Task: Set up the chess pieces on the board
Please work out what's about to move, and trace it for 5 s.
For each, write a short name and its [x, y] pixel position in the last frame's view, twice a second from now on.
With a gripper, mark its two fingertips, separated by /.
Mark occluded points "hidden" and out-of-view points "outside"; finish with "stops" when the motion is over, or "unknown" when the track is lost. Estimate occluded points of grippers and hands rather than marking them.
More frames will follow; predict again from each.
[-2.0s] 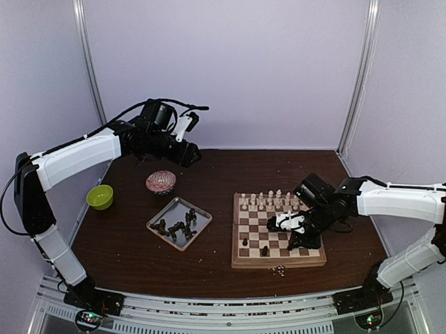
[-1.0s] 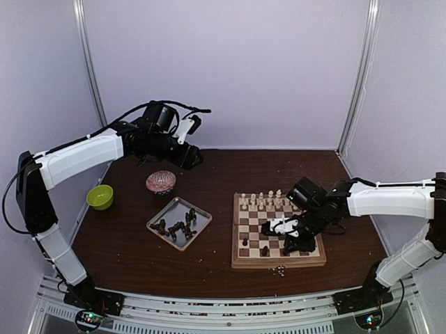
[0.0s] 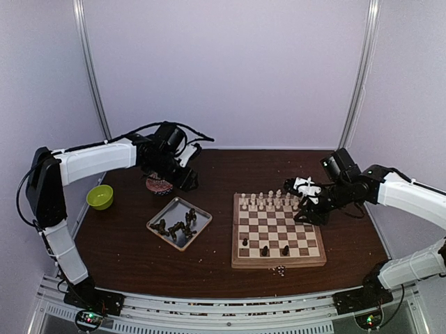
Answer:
tall black chess piece: [194, 219] [194, 219] [194, 219] [194, 219] [207, 216] [227, 213] [245, 212] [249, 225] [250, 230] stops
robot's left gripper: [184, 180]/[197, 187] [178, 209]/[188, 215] [187, 203]/[196, 207] [191, 208]/[196, 210] [194, 209]/[196, 211] [206, 201]/[209, 201] [247, 207]/[248, 208] [252, 225]/[256, 229] [239, 187]/[247, 195] [178, 150]/[196, 155] [181, 144]/[192, 139]
robot's right gripper: [295, 219]/[299, 208] [296, 217]/[300, 205] [296, 217]/[300, 205] [296, 218]/[300, 206] [296, 218]/[300, 206] [296, 218]/[300, 207] [296, 218]/[300, 207] [297, 219]/[301, 207] [294, 218]/[297, 206] [254, 224]/[256, 211] [251, 231]/[252, 220]

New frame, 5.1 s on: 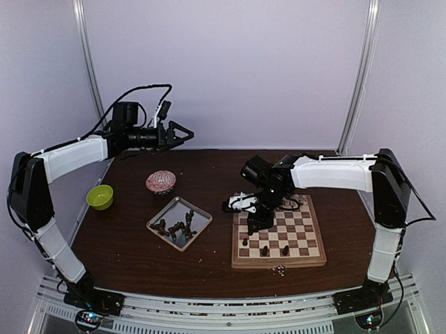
tall black chess piece: [250, 230] [251, 228] [279, 212] [278, 234] [276, 250] stops
robot's left gripper: [184, 142]/[193, 136] [188, 140]/[196, 133] [174, 135]/[189, 134] [173, 137]/[188, 137] [173, 137]/[188, 137] [173, 137]/[188, 137] [174, 138]/[188, 137] [174, 138]/[188, 138] [165, 137]/[182, 138] [152, 135]/[179, 149] [163, 173]/[170, 178]
robot's right gripper: [251, 231]/[252, 223] [253, 226]/[253, 224] [283, 208]/[284, 206] [279, 233]/[280, 231] [277, 249]/[277, 246] [276, 249]/[276, 247] [276, 250]/[276, 247] [276, 252]/[276, 244] [281, 232]/[282, 222] [291, 214]/[293, 206] [290, 215]/[292, 206]

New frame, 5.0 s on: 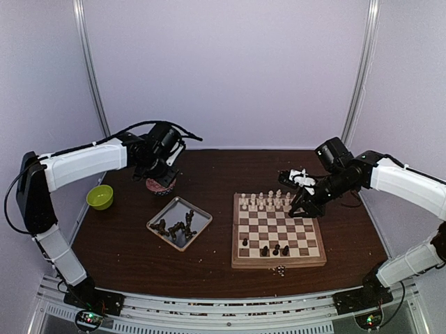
black chess rook: [188, 219] [188, 219] [188, 219] [188, 219] [188, 219] [191, 217] [197, 212] [216, 212] [232, 218] [239, 226] [242, 227]
black chess knight: [192, 213] [192, 213] [192, 213] [192, 213] [192, 213] [194, 212] [200, 211] [220, 213] [237, 218] [245, 226] [248, 227]
robot's left gripper: [163, 173]/[170, 178] [181, 208]/[187, 212] [184, 214]/[190, 218] [187, 215]/[193, 218] [187, 216]/[190, 218] [192, 210]/[195, 212] [199, 211]/[201, 212] [220, 212]/[222, 214] [238, 220]/[239, 223] [246, 222]/[248, 226] [248, 218]/[252, 228]
robot's right gripper: [290, 215]/[292, 206] [290, 215]/[292, 205] [290, 215]/[292, 206] [289, 217]/[292, 208] [289, 217]/[291, 208] [289, 218]/[291, 209] [289, 218]/[291, 209] [289, 217]/[291, 209] [294, 205]/[299, 199] stops

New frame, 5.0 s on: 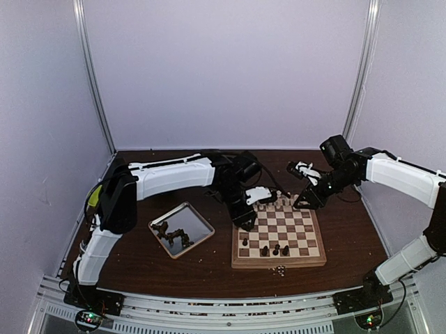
black chess rook: [242, 227] [239, 225] [239, 225] [240, 224] [243, 221] [246, 218] [247, 215] [247, 215] [245, 215] [239, 222] [237, 245]
black chess knight: [248, 227] [247, 227] [247, 227] [249, 225] [251, 221] [253, 217] [254, 214] [254, 214] [257, 213] [267, 210] [274, 204]
robot's left gripper: [248, 219]/[252, 228] [207, 199]/[214, 208] [195, 200]/[204, 207] [197, 197]/[205, 203] [198, 198]/[207, 204] [214, 211]/[220, 215] [242, 214]/[246, 216] [246, 213]/[249, 214] [246, 215]/[248, 216] [239, 217]/[241, 219] [238, 245]/[239, 249]
robot's right gripper: [295, 206]/[299, 199] [270, 215]/[274, 206] [247, 225]/[252, 214] [246, 227]/[251, 220] [249, 227]/[250, 224] [256, 213]/[258, 210] [255, 213]/[257, 210] [254, 213]/[256, 210] [255, 213]/[257, 210] [269, 208]/[271, 206] [273, 204]/[276, 202]

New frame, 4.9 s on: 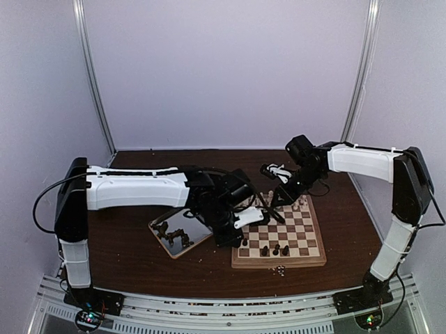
black chess knight: [273, 205] [275, 203] [276, 202] [277, 202] [277, 202] [297, 216] [307, 241] [307, 252] stops
robot's left gripper: [237, 242]/[238, 245] [241, 245]/[242, 249] [244, 248]/[244, 252] [245, 249]/[246, 254] [244, 247]/[245, 257] [240, 203]/[243, 217] [200, 170]/[208, 178] [204, 169]/[212, 177] stops
robot's right gripper: [273, 204]/[275, 202] [274, 203]/[276, 201] [274, 203]/[276, 201] [275, 203]/[277, 201] [275, 203]/[277, 201] [294, 199]/[296, 196] [308, 252]/[308, 248] [305, 251]/[305, 247] [304, 250]/[304, 246] [306, 255]/[305, 248] [306, 256]/[305, 246]

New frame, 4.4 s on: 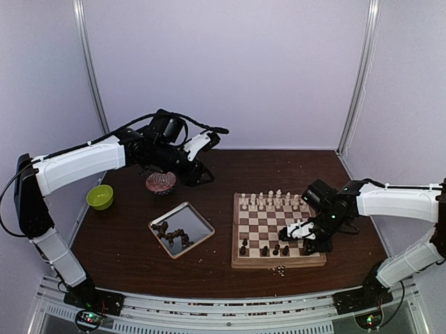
slender dark chess piece: [175, 235] [175, 235] [175, 235] [175, 235] [175, 235] [175, 235] [175, 235] [175, 235] [180, 217] [202, 203] [228, 197]
robot's left gripper: [206, 171]/[213, 179] [207, 171]/[213, 180] [203, 172]/[211, 180] [175, 201]/[183, 207] [171, 220]/[177, 225] [175, 225]/[179, 230] [169, 232]/[174, 238] [168, 235]/[172, 239] [171, 223]/[174, 227] [190, 211]/[194, 214] [231, 198]/[234, 201]
robot's right gripper: [305, 254]/[305, 247] [306, 256]/[305, 247] [296, 219]/[299, 203] [290, 216]/[295, 203] [290, 217]/[295, 204] [290, 217]/[295, 204] [291, 217]/[295, 204] [291, 217]/[295, 204] [290, 217]/[295, 205] [276, 201]/[280, 191] [249, 187]/[253, 185]

